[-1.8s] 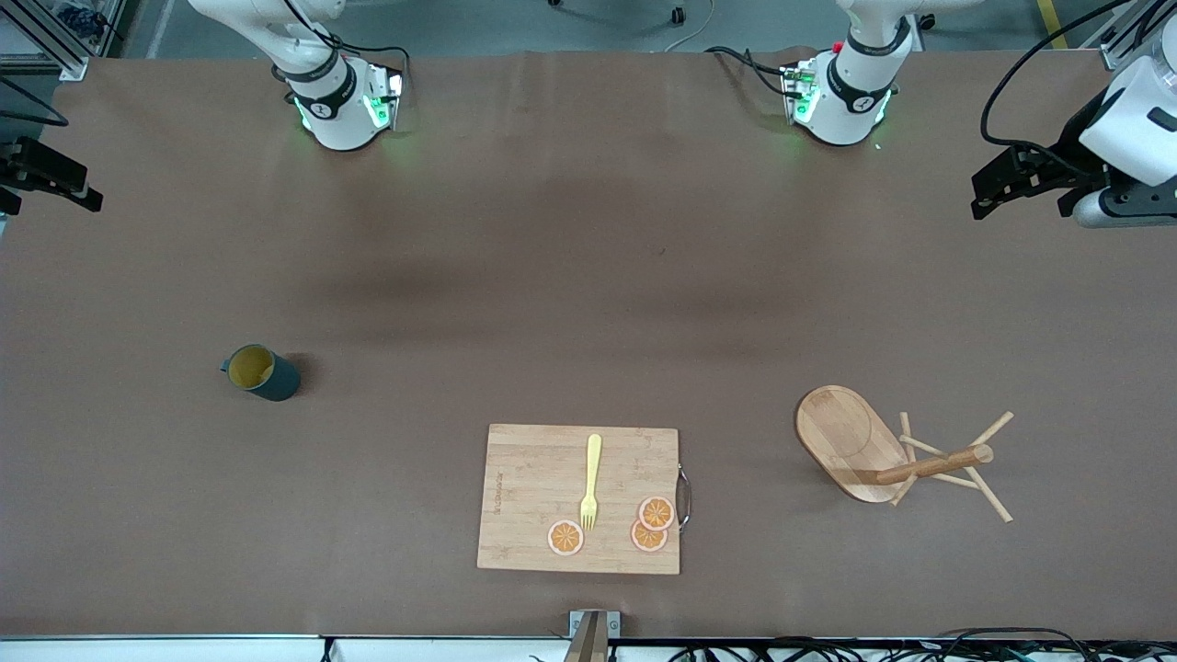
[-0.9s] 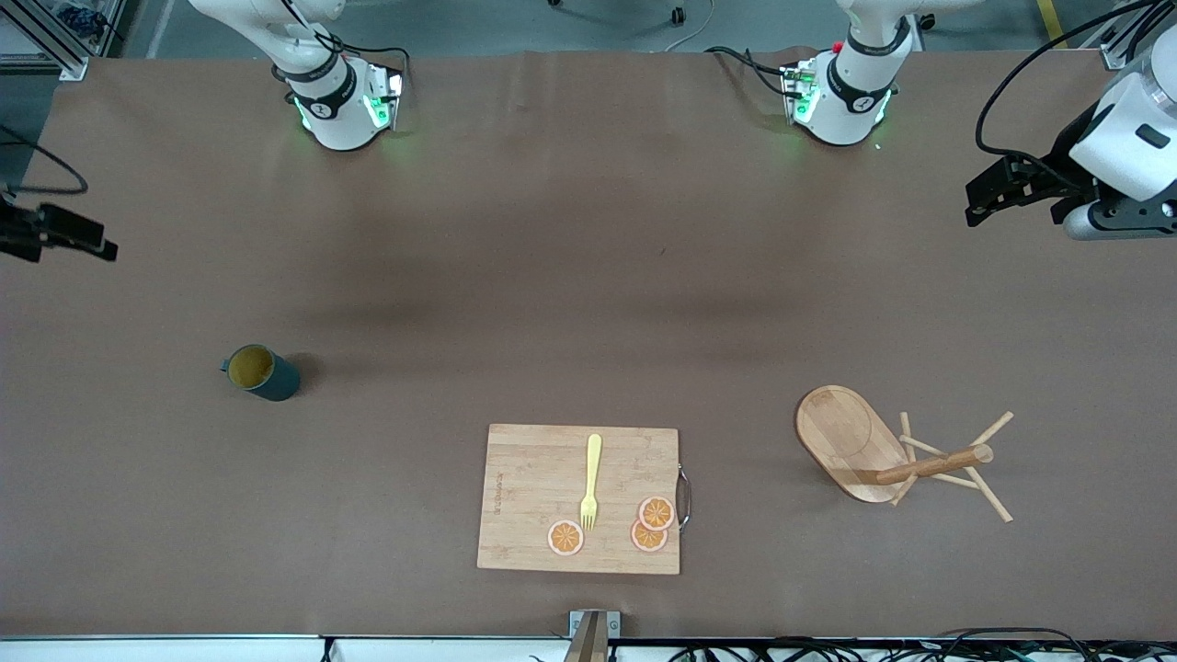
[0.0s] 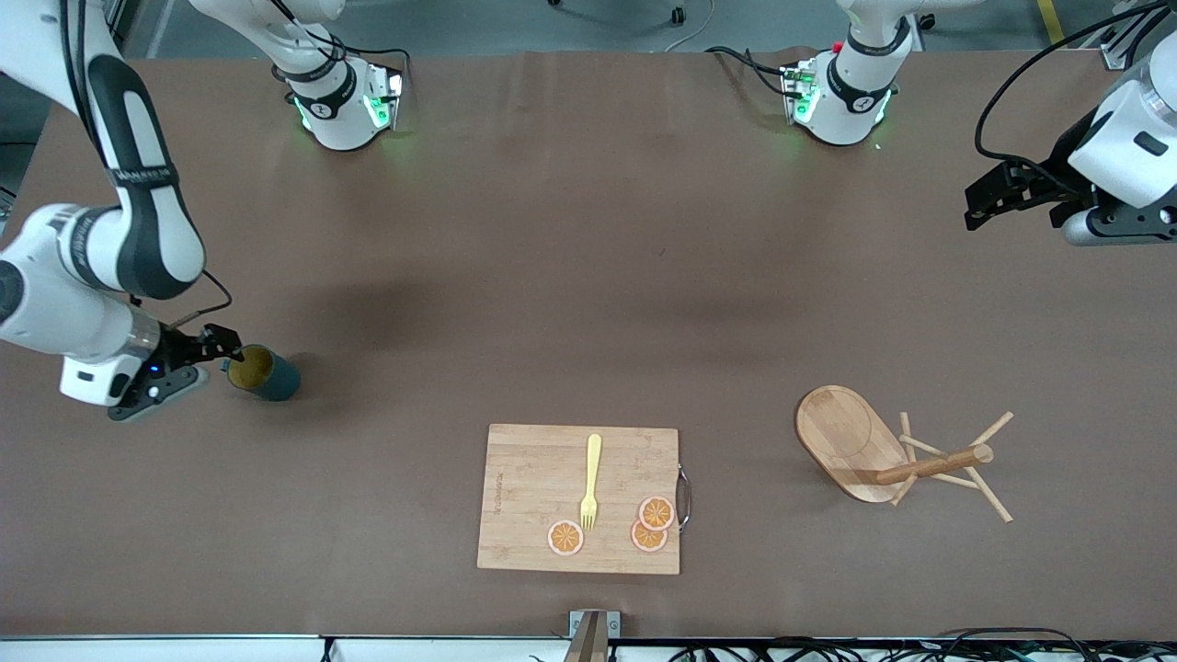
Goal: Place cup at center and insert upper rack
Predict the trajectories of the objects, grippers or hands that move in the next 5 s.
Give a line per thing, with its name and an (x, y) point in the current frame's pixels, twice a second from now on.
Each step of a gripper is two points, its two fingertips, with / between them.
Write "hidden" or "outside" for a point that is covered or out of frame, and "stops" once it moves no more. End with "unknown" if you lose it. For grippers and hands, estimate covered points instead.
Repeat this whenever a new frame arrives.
dark teal mug: (263, 373) (263, 373) (267, 372) (341, 350) (414, 328) (508, 299) (581, 287) (607, 287) stops
robot's left gripper: (971, 224)/(1049, 221) (972, 224)/(1051, 221) (972, 225)/(1051, 222) (976, 225)/(1056, 222) (976, 229)/(1054, 226) (977, 229)/(1056, 226) (977, 230)/(1056, 227) (975, 231)/(1054, 228) (970, 232)/(1049, 229) (936, 248)/(1012, 244) (876, 257)/(948, 248)
robot's right gripper: (187, 384)/(237, 357) (216, 395)/(260, 369) (242, 386)/(252, 380) (254, 369)/(256, 368) (378, 333)/(381, 333) (497, 294)/(499, 294) (569, 285)/(571, 285) (593, 286)/(597, 286) (569, 286)/(608, 286) (496, 282)/(553, 279) (261, 336)/(325, 331)

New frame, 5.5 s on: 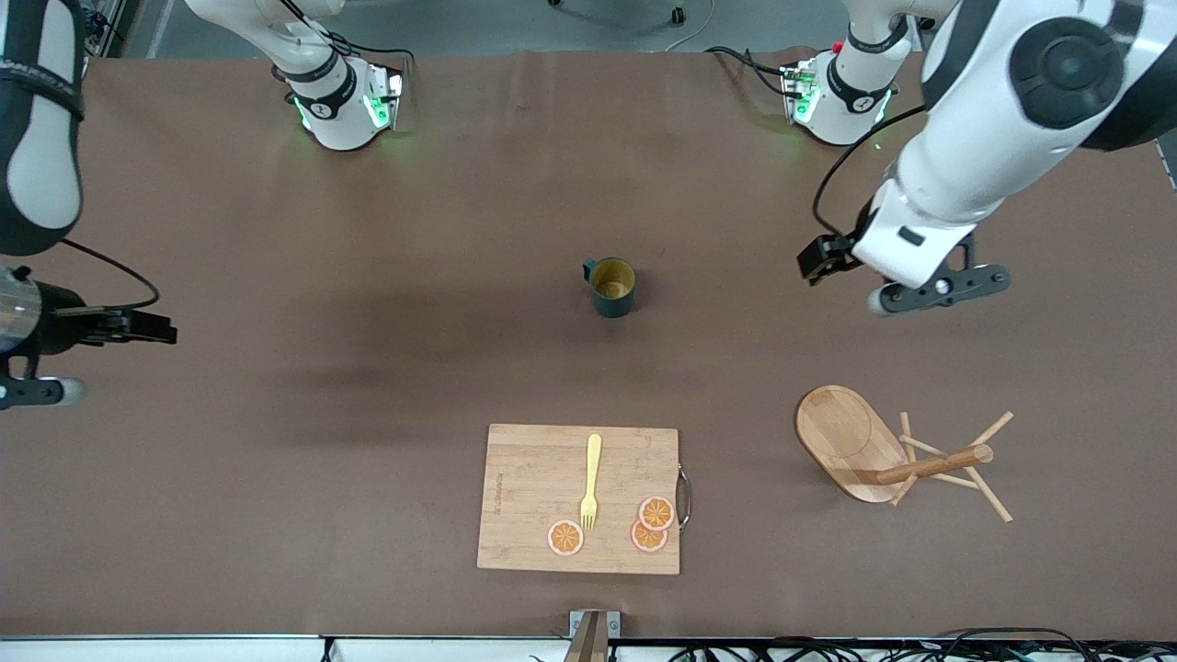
robot's left gripper: (815, 278)/(883, 265) (727, 303)/(790, 286) (598, 300)/(654, 279) (532, 286)/(581, 261) (511, 281)/(556, 256) (514, 283)/(556, 259) (529, 280)/(569, 253) (553, 290)/(589, 262) (560, 283)/(594, 253) (577, 281)/(609, 249) (580, 288)/(607, 260)
robot's right gripper: (107, 339)/(174, 336) (73, 324)/(141, 324) (68, 317)/(140, 314) (56, 248)/(130, 245) (48, 224)/(123, 220) (68, 215)/(144, 212) (61, 185)/(138, 185) (61, 182)/(138, 179) (54, 177)/(132, 174) stops

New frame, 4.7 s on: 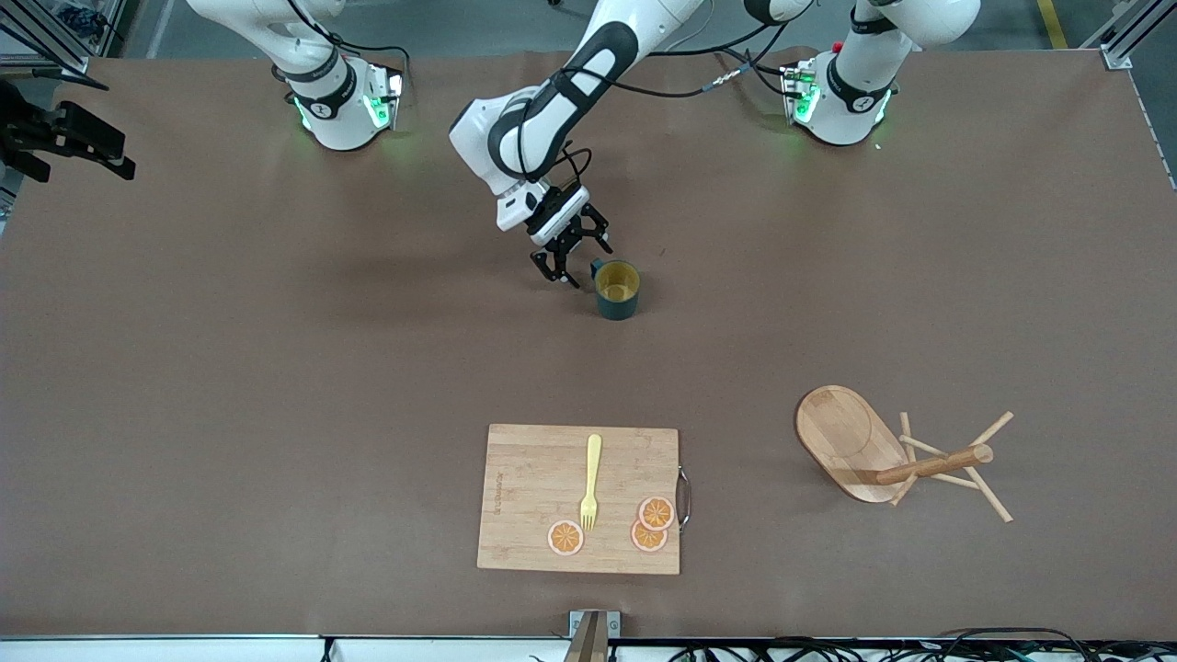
dark teal mug: (616, 289) (616, 289) (616, 291) (620, 302) (647, 322) (691, 341) (712, 349) (738, 356) (780, 373) (848, 397) (890, 416)
robot's left gripper: (578, 285)/(609, 253) (582, 289)/(608, 264) (592, 287)/(606, 273) (597, 291)/(605, 283) (616, 308)/(625, 299) (666, 323)/(676, 313) (694, 325)/(703, 315) (730, 343)/(738, 331) (788, 362)/(792, 348) (865, 385)/(867, 371) (917, 403)/(915, 391)

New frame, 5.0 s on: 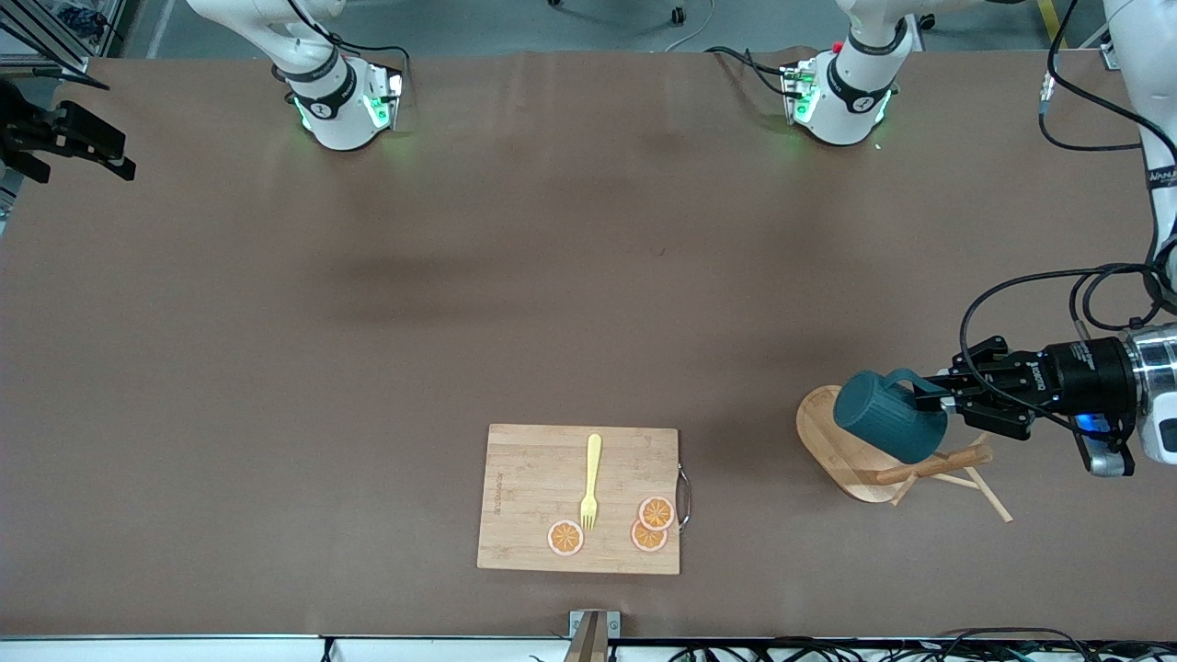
dark teal mug: (890, 416) (881, 421) (881, 429) (887, 435) (895, 435) (900, 436) (901, 441) stops
robot's left gripper: (917, 403)/(915, 390) (909, 406)/(906, 394) (902, 420)/(899, 408) (918, 427)/(915, 415) (925, 425)/(921, 414) (938, 425)/(934, 414) (941, 425)/(938, 414) (951, 440)/(936, 398) (917, 409)/(919, 368) (893, 354)/(930, 325) (907, 342)/(970, 320)

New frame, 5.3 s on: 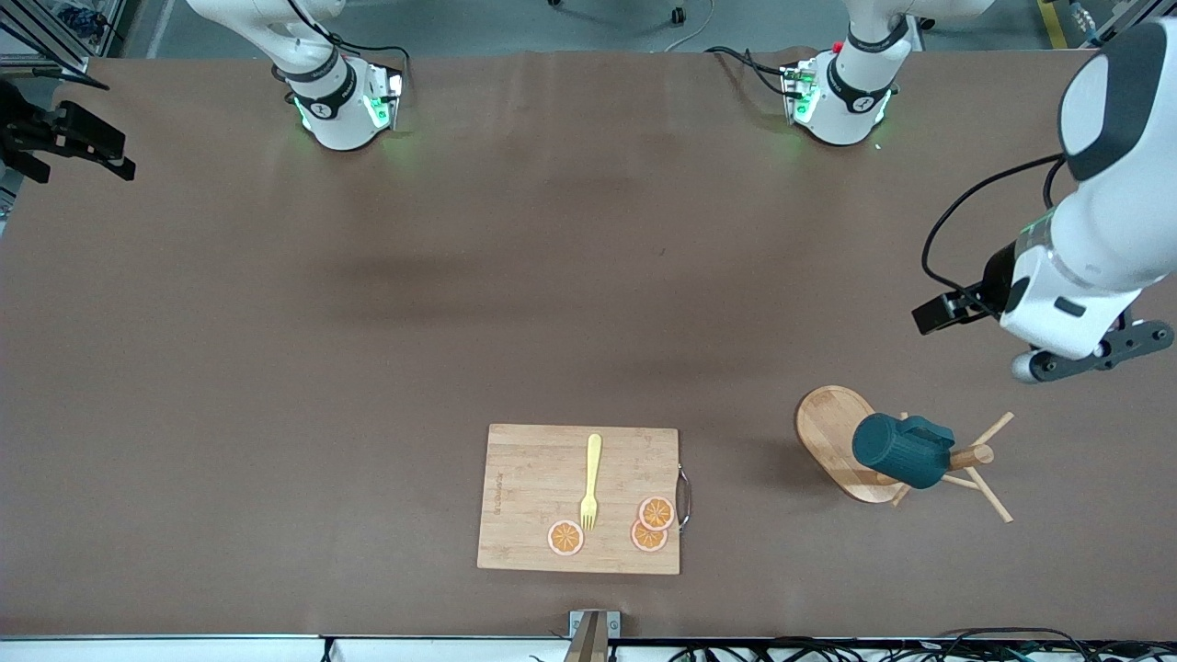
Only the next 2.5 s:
robot's left gripper: (925, 326)/(995, 305) (954, 293)/(1031, 278) (1022, 249)/(1097, 240) (1014, 222)/(1091, 216) (1008, 220)/(1085, 215) (995, 195)/(1073, 192)

